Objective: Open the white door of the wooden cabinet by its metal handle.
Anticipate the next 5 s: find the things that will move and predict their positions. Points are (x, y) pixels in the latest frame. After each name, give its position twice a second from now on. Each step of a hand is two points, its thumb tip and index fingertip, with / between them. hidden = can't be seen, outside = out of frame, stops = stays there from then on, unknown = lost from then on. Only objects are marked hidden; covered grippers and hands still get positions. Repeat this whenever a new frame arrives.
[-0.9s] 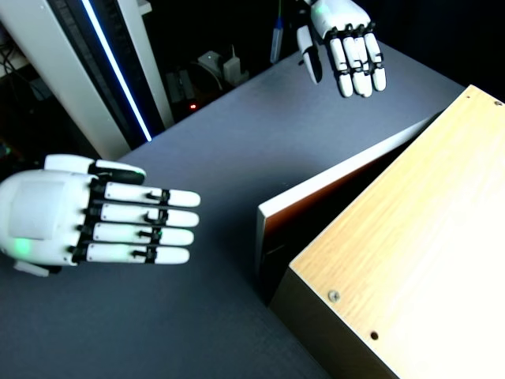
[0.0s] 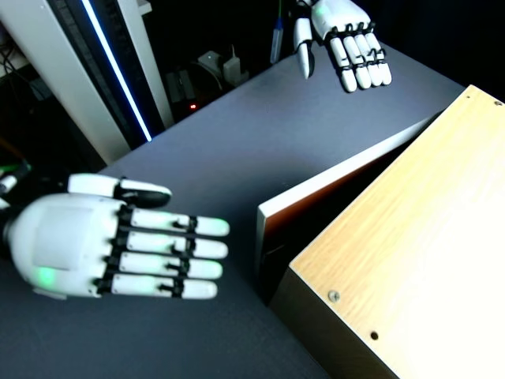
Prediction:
white cabinet door with brown inner face: (331, 201) (331, 201) (330, 200) (325, 189) (320, 172) (317, 159) (318, 147) (321, 135) (326, 127) (332, 120) (339, 115)
left robot hand: (170, 193)/(229, 228) (188, 209)/(248, 247) (201, 212)/(262, 250) (200, 195)/(263, 226) (194, 169)/(258, 189) (189, 143)/(253, 157) (186, 122)/(250, 130) (191, 109)/(253, 112) (204, 101)/(265, 98) (217, 85)/(276, 77) (228, 65)/(283, 53)

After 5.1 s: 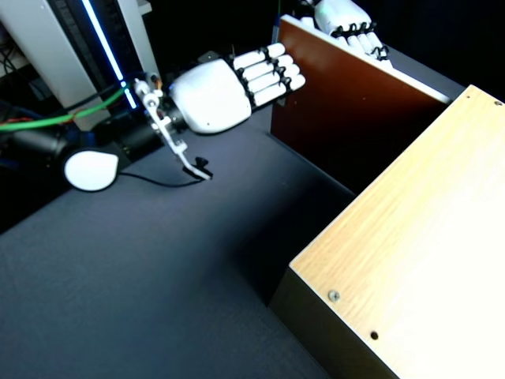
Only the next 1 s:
left robot hand: (230, 61)/(284, 49) (235, 49)/(287, 34) (234, 51)/(290, 37)

